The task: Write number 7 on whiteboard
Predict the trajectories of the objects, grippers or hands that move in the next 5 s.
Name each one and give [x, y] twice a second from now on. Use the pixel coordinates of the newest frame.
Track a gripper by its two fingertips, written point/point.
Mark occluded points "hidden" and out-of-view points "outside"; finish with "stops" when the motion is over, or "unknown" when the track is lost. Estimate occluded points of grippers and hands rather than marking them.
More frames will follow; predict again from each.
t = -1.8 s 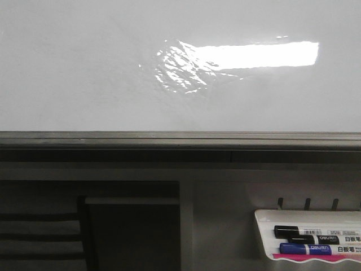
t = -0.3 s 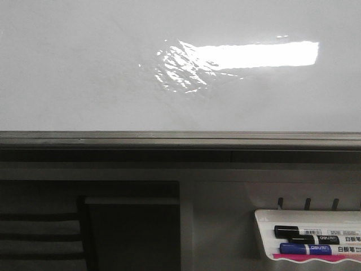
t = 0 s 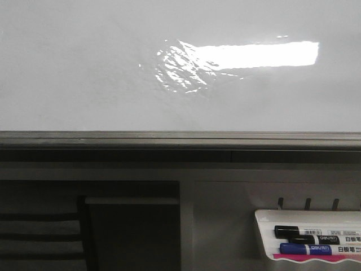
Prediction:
white marker with taped red magnet: hidden hidden hidden hidden hidden hidden hidden hidden hidden [138, 81] [144, 75]
left gripper: outside outside outside outside outside outside outside outside outside [111, 133]/[107, 117] [118, 125]/[114, 110]

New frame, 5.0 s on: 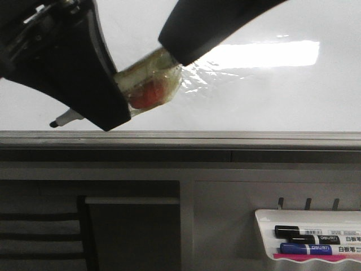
white marker with taped red magnet: [144, 75] [144, 75] [145, 76] [194, 52] [275, 11] [242, 1] [234, 25] [257, 28] [252, 55] [242, 60] [247, 39]
left gripper: [118, 125]/[114, 110] [118, 125]/[114, 110] [118, 125]/[114, 111] outside outside outside outside outside outside outside [205, 87]/[192, 69]
right gripper: [171, 53]/[192, 45] [161, 73]/[179, 59] [165, 73]/[177, 59] [216, 48]/[224, 38] [299, 8]/[303, 3] outside [237, 28]/[252, 29] [266, 19]/[281, 21] [262, 47]/[277, 47] [258, 53]/[270, 49] [274, 32]/[281, 24]

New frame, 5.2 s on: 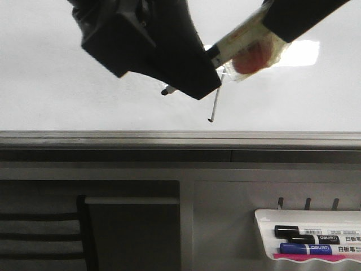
white marker with taped red magnet: [248, 40] [244, 41] [157, 59] [38, 49] [2, 41] [2, 44] [2, 48] [1, 52] stops
left gripper: [209, 92]/[195, 73] [205, 92]/[198, 76] [125, 100]/[124, 86] [32, 61]/[28, 60] [9, 38]/[0, 41] outside outside outside outside outside outside

